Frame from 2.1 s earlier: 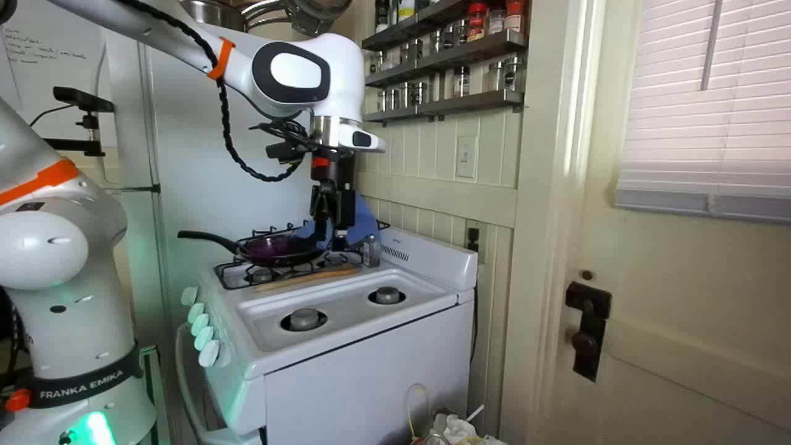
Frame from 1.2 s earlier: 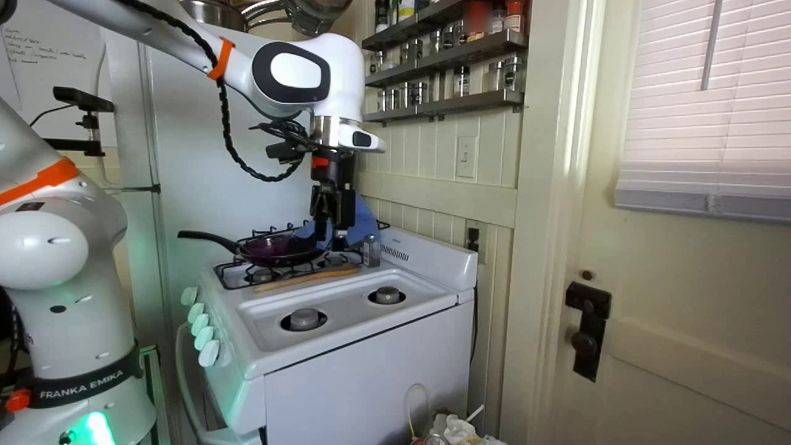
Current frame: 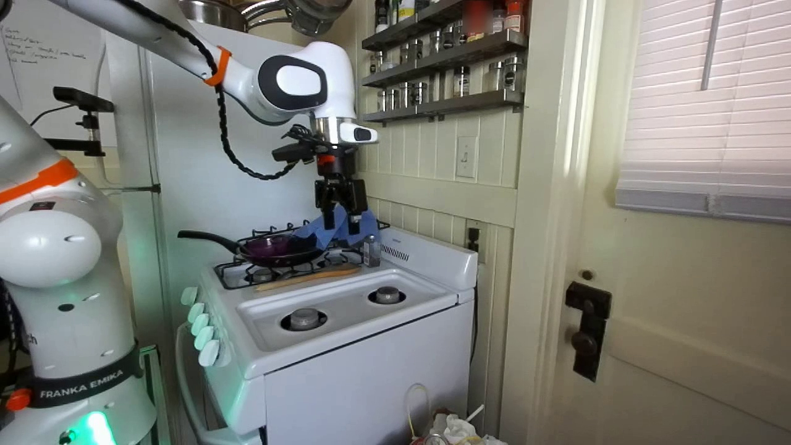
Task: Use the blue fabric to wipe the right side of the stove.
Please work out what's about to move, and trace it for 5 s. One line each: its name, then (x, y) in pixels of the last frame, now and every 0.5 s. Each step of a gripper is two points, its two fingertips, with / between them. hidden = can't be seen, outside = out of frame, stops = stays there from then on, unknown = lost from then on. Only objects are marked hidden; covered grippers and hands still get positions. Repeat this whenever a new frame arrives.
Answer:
blue cloth: (344, 224) (344, 224) (344, 224) (344, 224) (344, 224) (344, 224) (344, 224) (343, 225) (345, 220) (345, 204) (337, 196)
gripper: (354, 234)/(331, 230) (352, 212)/(325, 215) (357, 188)/(329, 192) (361, 187)/(333, 191) (364, 191)/(338, 191) (363, 202)/(338, 200) (354, 209)/(330, 203) (346, 210)/(335, 207) (342, 200)/(342, 200) (335, 175)/(334, 175) (329, 159)/(328, 159)

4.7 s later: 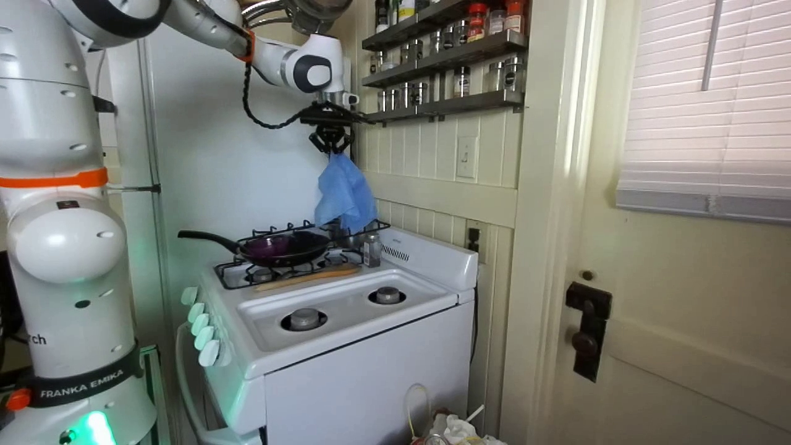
blue cloth: (344, 195) (331, 197) (318, 199) (314, 214) (330, 257) (339, 281) (345, 293) (347, 294) (350, 290) stops
gripper: (333, 166)/(333, 166) (322, 159)/(322, 159) (317, 163)/(317, 163) (327, 181)/(327, 181) (342, 217)/(342, 217) (345, 252)/(345, 252) (350, 267)/(349, 267) (362, 274)/(361, 274) (367, 241)/(358, 236) (343, 199)/(342, 199) (343, 204)/(338, 203)

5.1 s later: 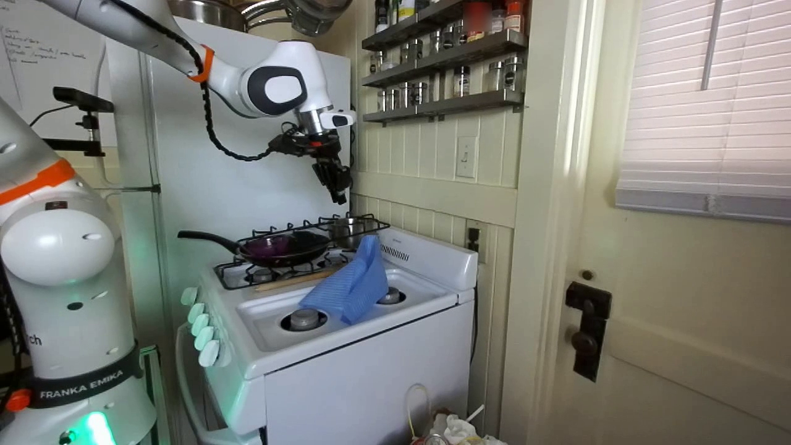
gripper: (343, 204)/(338, 202) (363, 218)/(349, 213) (378, 238)/(357, 230) (387, 252)/(363, 244) (386, 250)/(361, 242) (380, 236)/(350, 229) (380, 248)/(350, 241) (382, 249)/(352, 243) (387, 264)/(356, 257) (380, 271)/(366, 268) (379, 259)/(378, 259)

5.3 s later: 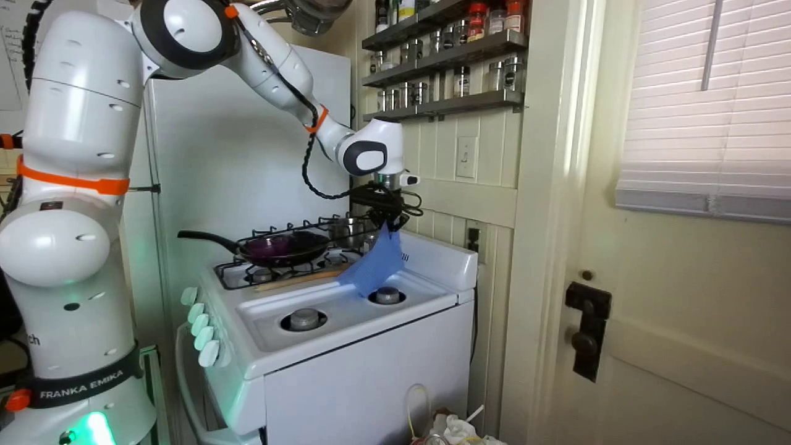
blue cloth: (376, 265) (381, 260) (381, 263) (374, 273) (370, 280) (370, 282) (376, 282) (389, 283) (400, 286) (389, 290) (362, 283)
gripper: (388, 241)/(387, 241) (395, 237)/(395, 237) (397, 240)/(396, 240) (386, 266)/(386, 265) (373, 279)/(372, 278) (374, 280)/(374, 279) (388, 284)/(388, 284) (402, 289)/(402, 289) (407, 298)/(407, 298) (391, 307)/(391, 307) (358, 298)/(357, 298)

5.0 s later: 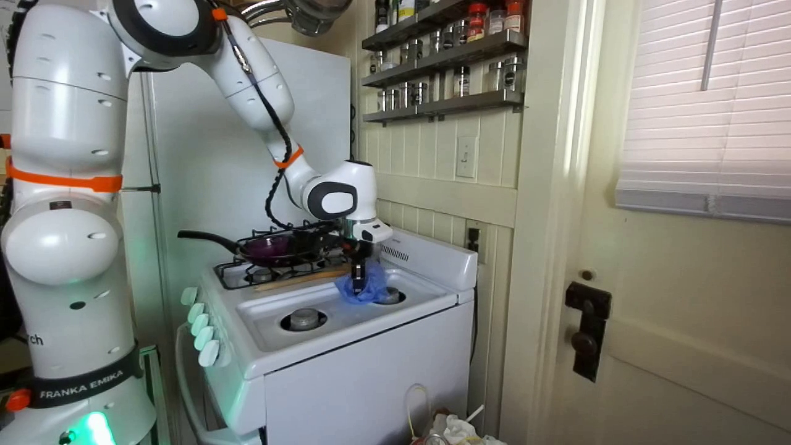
blue cloth: (362, 283) (367, 278) (371, 274) (375, 275) (377, 277) (373, 277) (368, 277) (354, 281) (327, 289) (334, 299) (353, 305)
gripper: (358, 298)/(357, 298) (355, 291)/(354, 291) (377, 287)/(377, 287) (390, 287)/(390, 286) (392, 292)/(392, 292) (391, 289)/(391, 289) (376, 275)/(375, 275) (362, 281)/(362, 280) (336, 296)/(336, 295) (335, 307)/(335, 306) (362, 317)/(362, 317)

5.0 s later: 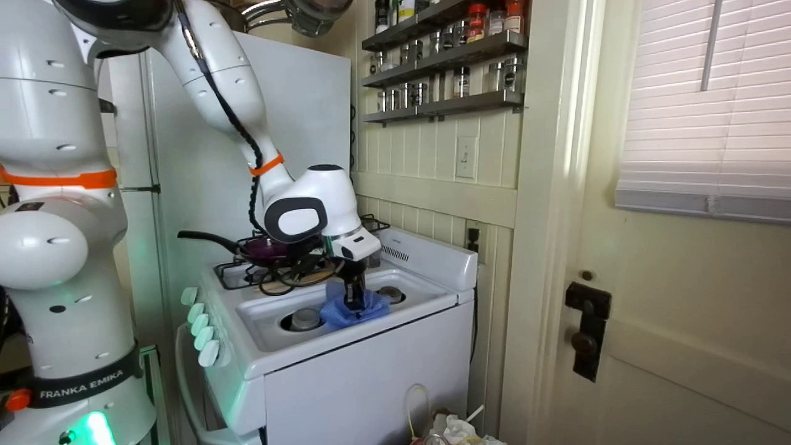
blue cloth: (353, 305) (367, 299) (361, 275) (350, 257) (354, 244) (355, 224) (349, 206) (346, 205) (346, 214) (348, 209) (343, 215)
gripper: (362, 317)/(362, 317) (377, 302)/(377, 302) (374, 259)/(374, 259) (356, 231)/(356, 231) (359, 228)/(358, 228) (367, 185)/(366, 185) (331, 179)/(331, 179) (355, 187)/(354, 187) (360, 215)/(358, 214) (365, 202)/(348, 201) (366, 182)/(342, 185)

